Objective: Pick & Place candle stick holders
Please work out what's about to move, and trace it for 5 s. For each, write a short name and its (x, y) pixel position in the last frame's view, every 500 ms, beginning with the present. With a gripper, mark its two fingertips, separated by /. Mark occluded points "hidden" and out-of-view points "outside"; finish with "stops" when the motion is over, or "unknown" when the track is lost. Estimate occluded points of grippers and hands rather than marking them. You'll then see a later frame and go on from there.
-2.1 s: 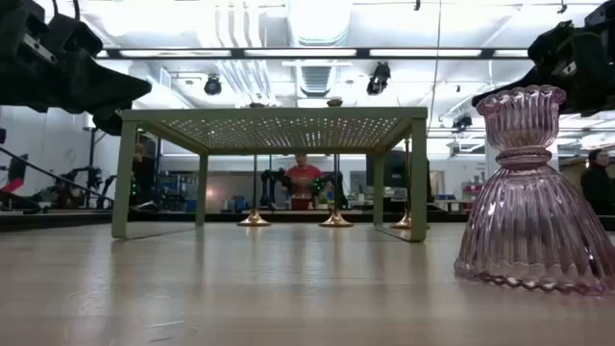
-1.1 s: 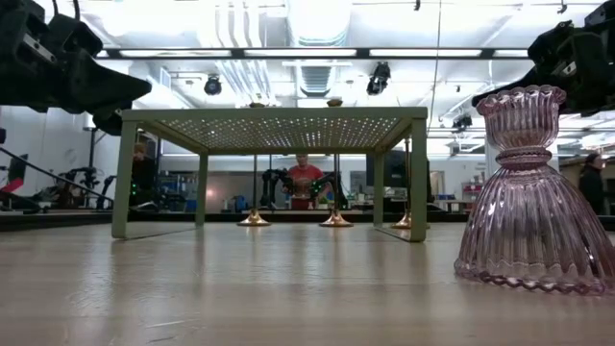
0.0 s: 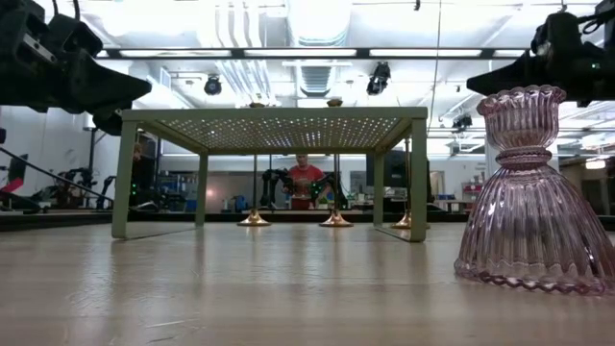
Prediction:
short gold candlestick holder: (407, 171) (407, 171) (407, 171) (407, 171) (407, 171) (408, 171) (408, 169) (404, 157) (397, 133) (386, 91) (371, 71)
robot's right gripper: (466, 84)/(466, 84) (451, 113)/(452, 114) (431, 111)/(438, 120) (404, 125)/(416, 129) (399, 128)/(412, 129) (400, 128)/(414, 130) (402, 127)/(412, 128) (402, 123)/(408, 124) (394, 90)/(400, 91) (391, 39)/(396, 42) (366, 21)/(368, 25)

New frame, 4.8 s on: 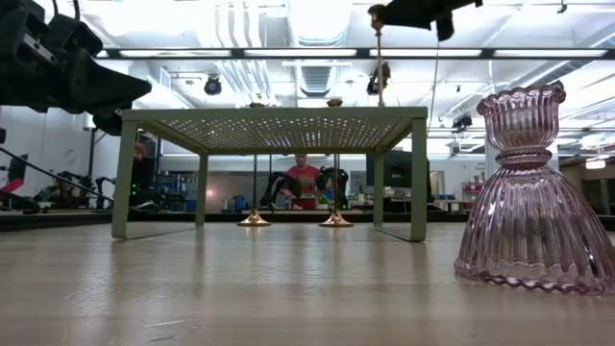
short gold candlestick holder: (380, 66) (357, 78) (361, 77) (361, 77) (357, 77) stops
robot's right gripper: (377, 17)/(380, 22) (360, 28)/(362, 30) (365, 48)/(367, 50) (379, 83)/(380, 86) (379, 121)/(381, 125) (365, 132)/(369, 135) (376, 112)/(379, 114) (382, 113)/(386, 113) (376, 116)/(379, 117) (359, 88)/(361, 92) (349, 83)/(351, 87)

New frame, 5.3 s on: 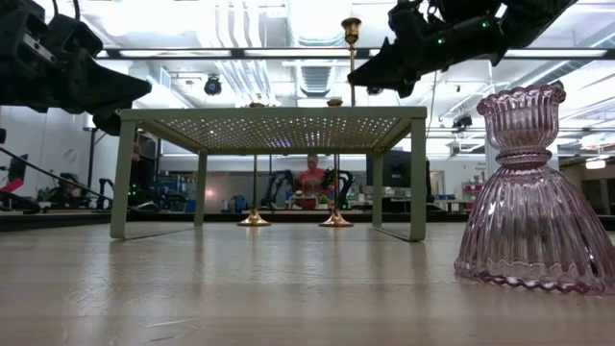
short gold candlestick holder: (353, 78) (348, 67) (326, 59) (314, 68) (302, 77) (297, 81) stops
robot's right gripper: (348, 79)/(349, 81) (345, 68)/(345, 68) (322, 58)/(322, 58) (297, 75)/(297, 75) (297, 80)/(297, 81) (296, 83)/(298, 85) (301, 69)/(305, 75) (323, 84)/(328, 90) (339, 122)/(347, 124) (331, 130)/(339, 132) (329, 129)/(333, 131)

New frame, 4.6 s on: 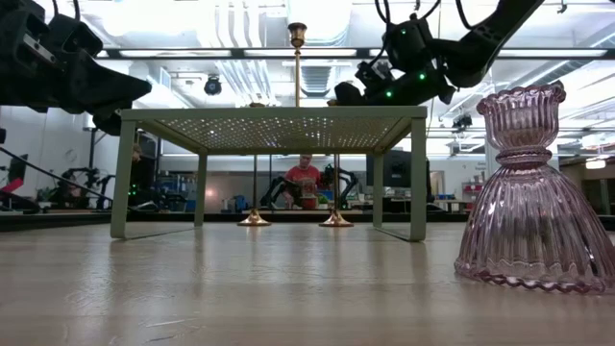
tall gold candlestick holder: (335, 163) (335, 163) (349, 139) (369, 77) (367, 60) (359, 62) (353, 65) stops
robot's right gripper: (331, 129)/(339, 132) (330, 130)/(332, 131) (340, 110)/(340, 110) (374, 37)/(374, 37) (367, 12)/(367, 13) (347, 21)/(347, 21) (343, 31)/(344, 31) (344, 32)/(344, 33) (345, 19)/(347, 24) (349, 8)/(352, 17) (354, 20)/(357, 30)

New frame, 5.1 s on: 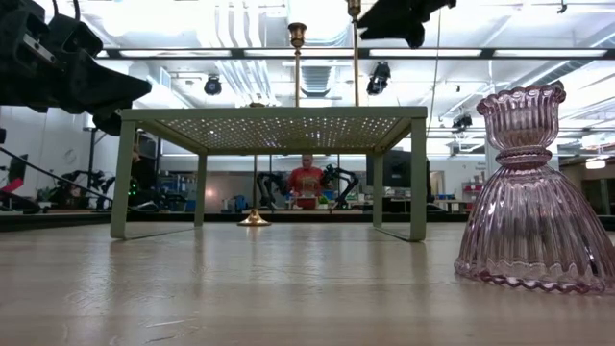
pink ribbed glass candle holder: hidden hidden hidden hidden hidden hidden hidden hidden hidden (611, 149) (464, 57)
robot's right gripper: (357, 27)/(360, 37) (377, 46)/(378, 55) (387, 23)/(385, 37) outside outside outside outside outside outside outside (462, 8)/(461, 10)

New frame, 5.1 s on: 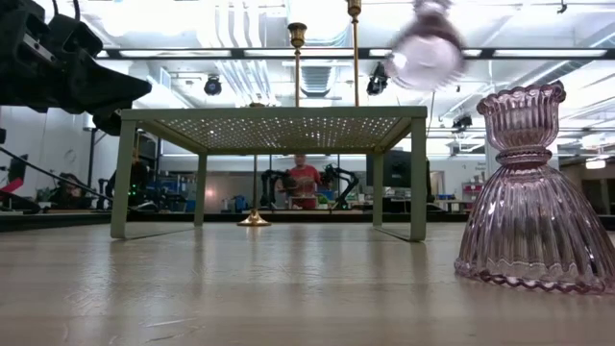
pink ribbed glass candle holder: (428, 35) (339, 45) (307, 70) (291, 86) (288, 90) (291, 93) stops
robot's right gripper: outside/(431, 0) (333, 16)/(333, 17) (312, 51)/(311, 51) (300, 65)/(300, 65) (295, 65)/(294, 65) (298, 69)/(297, 68) (297, 75)/(296, 74) (299, 77)/(295, 75) (299, 56)/(294, 52) (323, 21)/(319, 20) outside

